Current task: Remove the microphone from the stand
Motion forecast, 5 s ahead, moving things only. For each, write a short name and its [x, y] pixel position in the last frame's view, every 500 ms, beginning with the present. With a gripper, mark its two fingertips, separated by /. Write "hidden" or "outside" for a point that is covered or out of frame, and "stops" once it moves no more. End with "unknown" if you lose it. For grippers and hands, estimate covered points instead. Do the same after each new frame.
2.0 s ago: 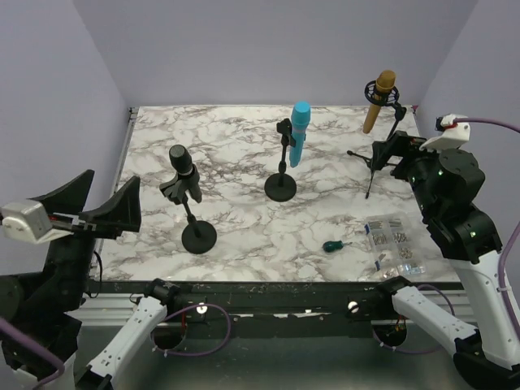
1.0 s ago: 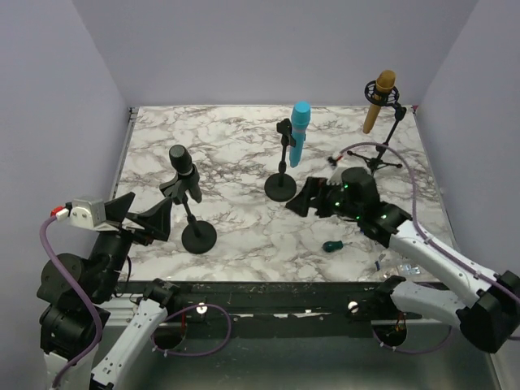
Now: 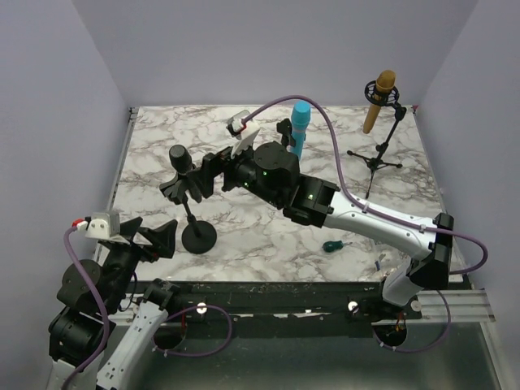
black microphone: [186, 172] [186, 172] [186, 171] [186, 171] [188, 169] [187, 150] [205, 124] [255, 162] [272, 221] [278, 233] [287, 239]
robot's left gripper: [142, 217]/[175, 219] [146, 217]/[178, 219] [149, 215]/[181, 216] [157, 197]/[190, 198] [174, 184]/[182, 185] [175, 185]/[185, 186] [174, 184]/[186, 186] [171, 185]/[185, 187] [170, 186]/[185, 187] [161, 193]/[194, 194] [153, 192]/[186, 194]
robot's right gripper: [188, 172]/[216, 154] [168, 164]/[194, 146] [171, 165]/[185, 154] [171, 165]/[185, 154] [171, 165]/[186, 154] [169, 147]/[185, 136] [183, 118]/[201, 105] [258, 138]/[275, 129] [267, 220]/[281, 214] [259, 216]/[273, 209] [269, 226]/[280, 216]

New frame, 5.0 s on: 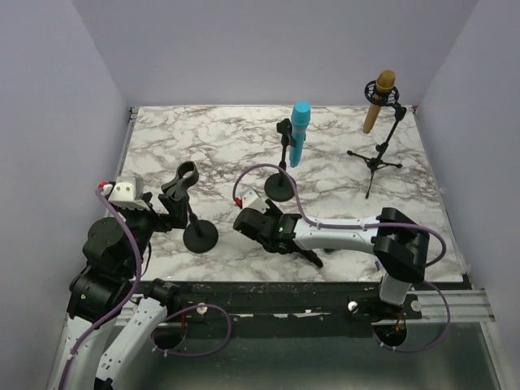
black round-base stand with ring holder: [192, 210] [192, 210] [192, 210] [192, 210] [192, 210] [192, 210] [192, 209] [193, 211] [199, 220] stops
robot's left gripper: [153, 193]/[186, 194] [148, 197]/[182, 198] [145, 198]/[179, 199] [146, 182]/[181, 183] [168, 167]/[184, 168] [180, 167]/[184, 167] [183, 165]/[185, 165] [185, 171]/[186, 171] [185, 190]/[189, 188] [177, 192]/[207, 189] [190, 195]/[216, 202]
robot's right gripper: [269, 225]/[280, 216] [267, 223]/[277, 214] [260, 223]/[277, 209] [251, 220]/[273, 203] [250, 220]/[273, 203] [251, 221]/[274, 204] [250, 221]/[273, 205] [251, 223]/[274, 206] [252, 225]/[275, 208] stops

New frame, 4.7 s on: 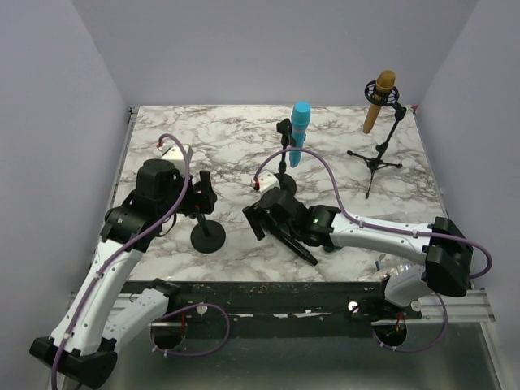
black round-base stand with ring holder: [202, 219] [201, 216] [194, 198] [182, 153] [172, 124] [170, 120] stops
robot's left gripper: [185, 193]/[215, 196] [193, 196]/[209, 201] [188, 186]/[201, 188] [169, 136]/[182, 136] [159, 107]/[171, 105] [149, 108]/[176, 104] [136, 92]/[168, 84] [175, 125]/[205, 122] [181, 120]/[214, 121] [198, 119]/[228, 125] [204, 118]/[233, 126]
robot's right gripper: [253, 223]/[277, 207] [255, 224]/[279, 207] [254, 224]/[278, 206] [253, 226]/[276, 208] [253, 231]/[276, 212] [246, 226]/[269, 208] [246, 225]/[271, 209] [252, 222]/[278, 210] [274, 195]/[304, 190] [292, 146]/[323, 143] [281, 129]/[311, 122]

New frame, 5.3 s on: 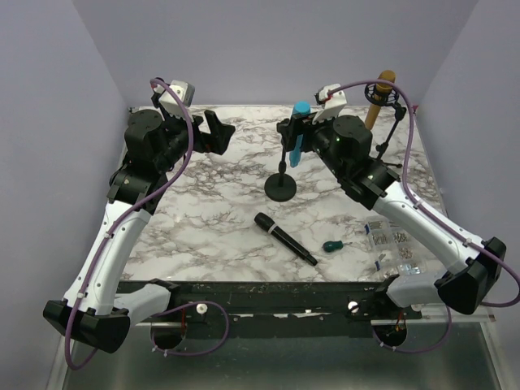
blue microphone: [299, 133] [290, 130] [262, 127] [222, 154] [216, 160] [219, 161] [223, 160] [224, 163] [224, 164] [216, 163] [217, 159]
black round-base stand with spring clip: [282, 166] [279, 165] [254, 167] [223, 191] [214, 202] stops
robot's left gripper: [204, 118]/[233, 126] [204, 118]/[233, 126] [199, 117]/[229, 124] [160, 116]/[195, 116] [154, 160]/[187, 162] [181, 181]/[208, 188] [166, 185]/[196, 188] [164, 190]/[194, 192] [164, 192]/[195, 195] [174, 189]/[202, 194] [180, 172]/[208, 178]
robot's right gripper: [281, 125]/[305, 119] [276, 123]/[291, 118] [248, 121]/[261, 114] [208, 156]/[215, 143] [203, 164]/[208, 151] [206, 163]/[213, 149] [205, 159]/[232, 145] [207, 157]/[242, 150] [217, 157]/[234, 153] [206, 157]/[220, 147] [205, 159]/[216, 147]

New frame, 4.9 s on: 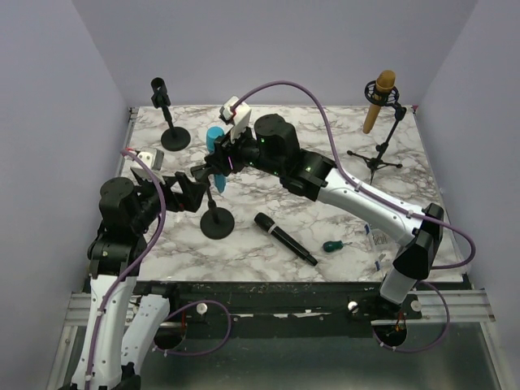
blue microphone: [217, 158] [216, 159] [215, 159] [217, 153] [234, 132] [265, 144] hidden [303, 211] [302, 218] [299, 218] [298, 215]
robot's left gripper: [178, 177]/[206, 183] [183, 167]/[210, 177] [199, 171]/[202, 172] [198, 172]/[203, 174] [198, 171]/[203, 174] [189, 171]/[214, 183] [187, 173]/[214, 185] stops
robot's right gripper: [206, 158]/[216, 147] [204, 159]/[214, 147] [204, 158]/[214, 147] [203, 154]/[214, 143] [215, 133]/[228, 123] [260, 135]/[276, 127] [275, 163]/[289, 155] [283, 197]/[294, 188] [289, 210]/[299, 201] [281, 210]/[290, 201] [277, 212]/[290, 200]

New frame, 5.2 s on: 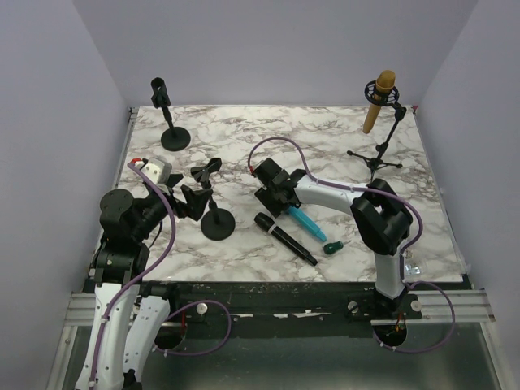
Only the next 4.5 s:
black round-base stand with spring clip: [214, 204] [214, 204] [214, 204] [214, 204] [214, 204] [213, 203] [212, 207] [210, 211] [197, 200] [184, 188]
robot's left gripper: [184, 175]/[212, 188] [183, 175]/[211, 188] [185, 178]/[211, 185] [198, 185]/[212, 170] [203, 181]/[209, 169] [204, 176]/[207, 170] [205, 184]/[208, 179] [208, 196]/[210, 192] [198, 184]/[201, 180] [164, 156]/[167, 152]
robot's right gripper: [276, 211]/[290, 199] [273, 210]/[291, 196] [273, 188]/[298, 174] [281, 179]/[309, 166] [281, 179]/[308, 166] [279, 179]/[307, 167] stops

